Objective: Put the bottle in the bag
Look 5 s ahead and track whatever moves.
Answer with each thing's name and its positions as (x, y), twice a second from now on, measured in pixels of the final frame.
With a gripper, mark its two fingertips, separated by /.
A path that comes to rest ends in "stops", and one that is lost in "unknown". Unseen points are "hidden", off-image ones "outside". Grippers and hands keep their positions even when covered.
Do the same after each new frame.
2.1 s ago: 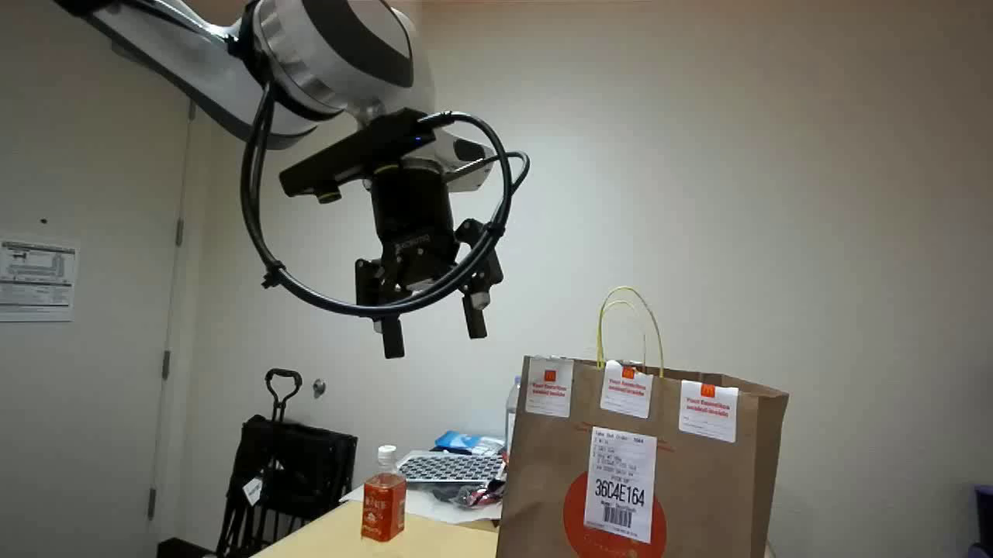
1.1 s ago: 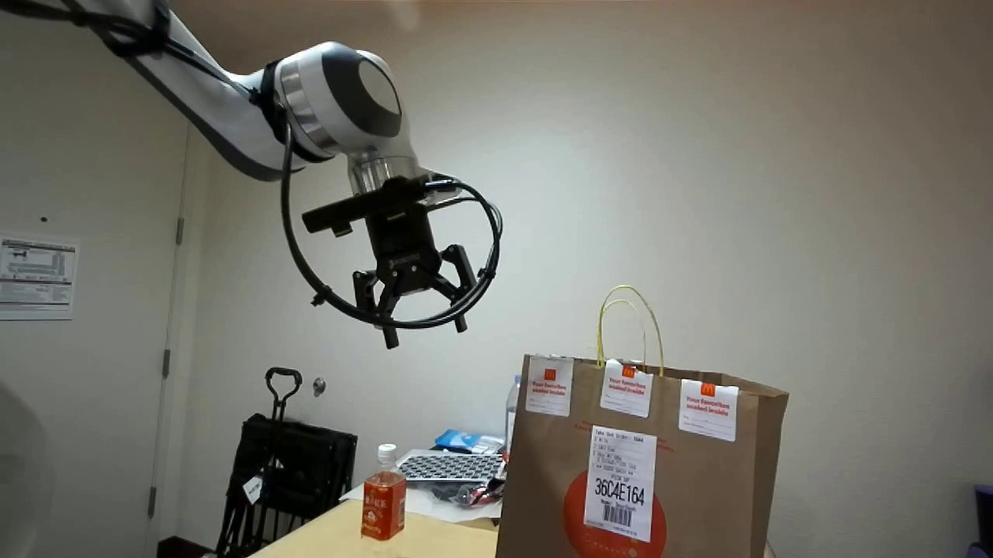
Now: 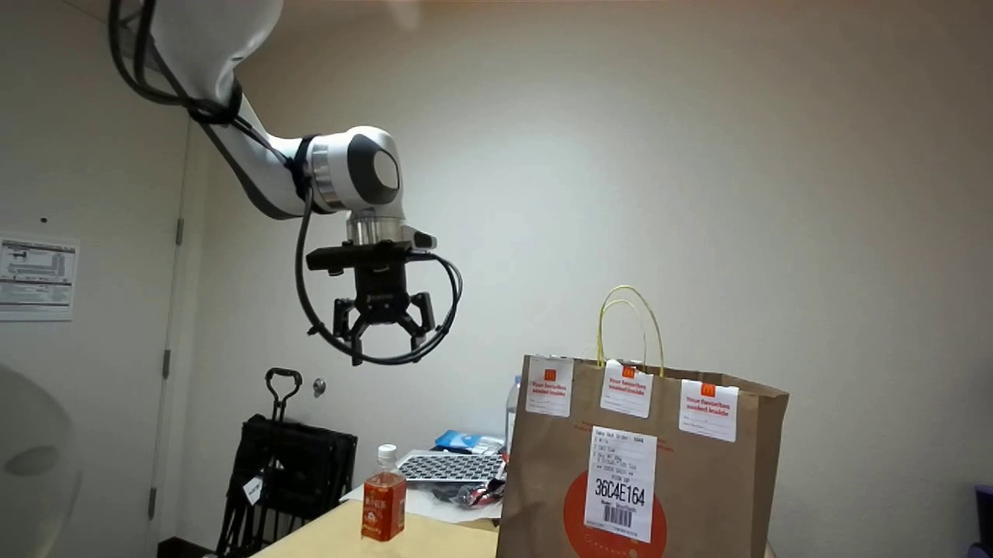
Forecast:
clear plastic bottle with red label: (383, 515) (383, 515) (383, 515) (383, 515) (383, 515) (383, 515) (383, 515) (384, 515) (385, 513) (385, 491) (383, 448)
gripper: (414, 364)/(361, 367) (395, 404)/(343, 403) (391, 412)/(341, 409) (380, 438)/(338, 432) (388, 446)/(348, 439) (406, 466)/(367, 460) (406, 466)/(367, 460) (395, 477)/(373, 473) (393, 473)/(376, 471) (394, 460)/(377, 458) (391, 395)/(376, 393)

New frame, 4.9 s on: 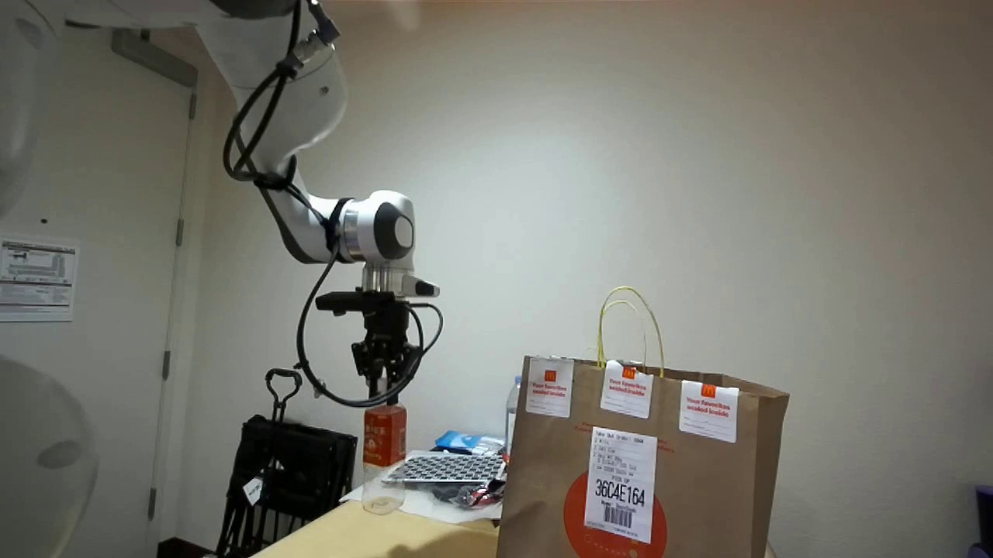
clear plastic bottle with red label: (383, 450) (383, 442) (409, 389) (437, 332) (448, 305) (500, 267) (543, 268) (545, 279) (535, 321) (535, 346) (545, 398)
gripper: (391, 406)/(376, 404) (390, 396)/(375, 395) (406, 332)/(391, 333) (438, 267)/(423, 273) (440, 261)/(425, 266) (487, 207)/(472, 217) (523, 215)/(508, 226) (525, 226)/(511, 236) (525, 271)/(509, 277) (525, 297)/(508, 302) (532, 320)/(511, 326)

